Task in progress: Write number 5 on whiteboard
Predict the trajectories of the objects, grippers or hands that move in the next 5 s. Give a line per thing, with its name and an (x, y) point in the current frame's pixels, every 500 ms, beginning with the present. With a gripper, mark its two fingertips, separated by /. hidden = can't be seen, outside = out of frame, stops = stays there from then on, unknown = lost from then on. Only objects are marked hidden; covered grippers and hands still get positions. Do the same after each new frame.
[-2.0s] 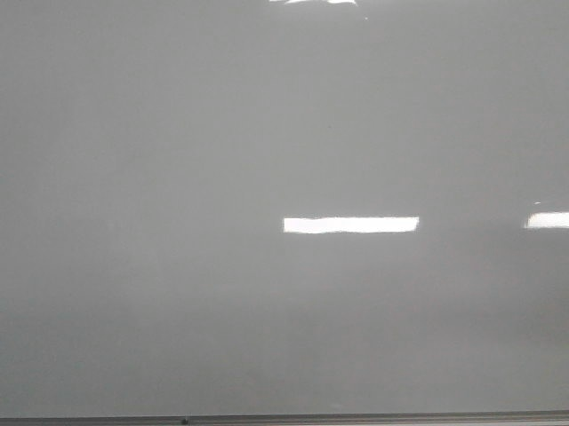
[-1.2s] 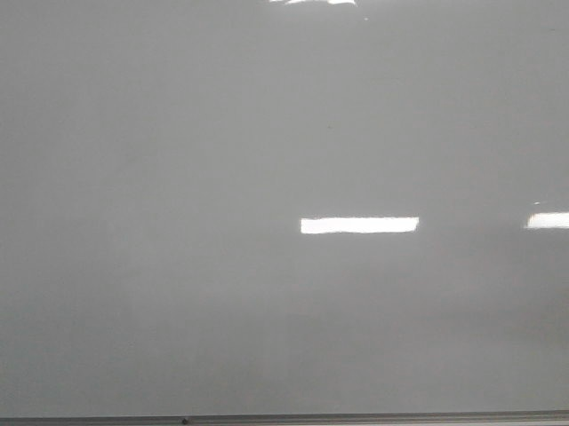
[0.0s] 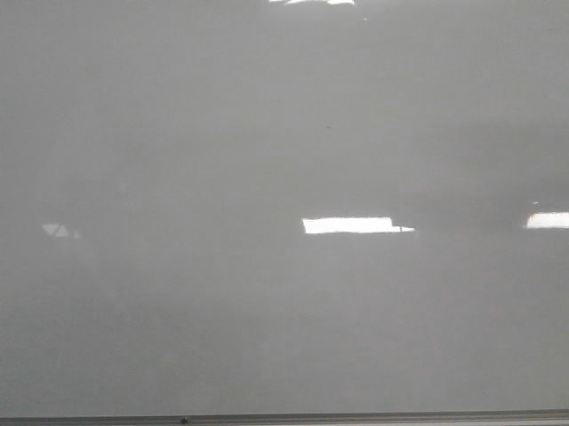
black whiteboard marker with taped padding: hidden hidden hidden hidden hidden hidden hidden (200, 135) (237, 147) (244, 146) (306, 118)
left black gripper: outside outside outside outside outside outside outside (178, 194)/(198, 174) (214, 212)/(236, 190) (221, 211)/(244, 189) (233, 213)/(258, 190)
right black gripper: outside outside outside outside outside outside outside outside (336, 146)/(306, 108) (320, 138)/(294, 100) (369, 112)/(344, 75)

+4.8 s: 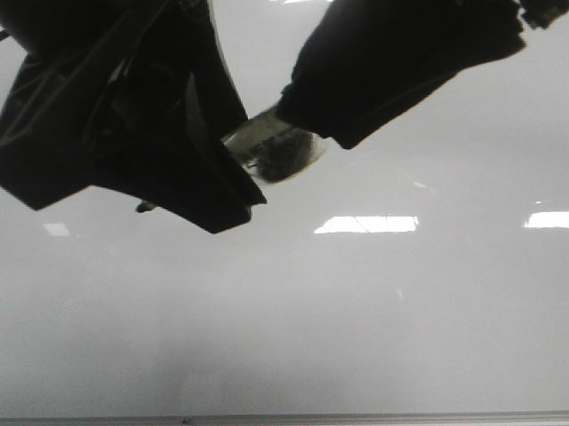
black whiteboard marker with taped padding: (256, 138) (378, 89) (498, 41) (485, 81) (472, 121) (458, 162) (395, 131) (395, 90) (383, 95) (352, 98) (321, 102)
left black gripper: (232, 223)/(257, 199) (235, 200)/(259, 176) (237, 177)/(260, 154) (238, 177)/(261, 154) (238, 177)/(261, 154) (238, 177)/(261, 154) (237, 177)/(260, 154) (239, 177)/(262, 154) (240, 168)/(266, 144) (241, 153)/(269, 127) (242, 137)/(273, 109)
right black gripper: (322, 131)/(295, 91) (437, 84)/(416, 52) (551, 38)/(534, 15) (531, 81)/(517, 60) (511, 124)/(499, 105) (489, 169)/(480, 151) (422, 140)/(413, 120) (421, 100)/(413, 80) (420, 104)/(408, 82) (409, 108)/(389, 80) (397, 112)/(370, 79)

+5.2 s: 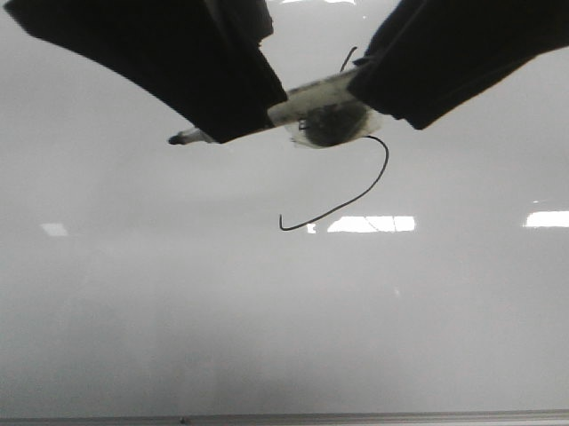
black whiteboard marker with taped padding: (309, 103) (272, 67) (263, 52) (221, 43) (67, 11) hidden hidden hidden hidden hidden hidden
left black gripper: (242, 131)/(275, 103) (230, 114)/(258, 86) (226, 108)/(252, 80) (193, 93)/(218, 69) (71, 36)/(94, 21) outside outside outside outside outside outside
right black gripper: (393, 114)/(363, 78) (363, 78)/(329, 40) (366, 64)/(329, 25) (375, 65)/(338, 25) outside outside outside outside outside outside outside

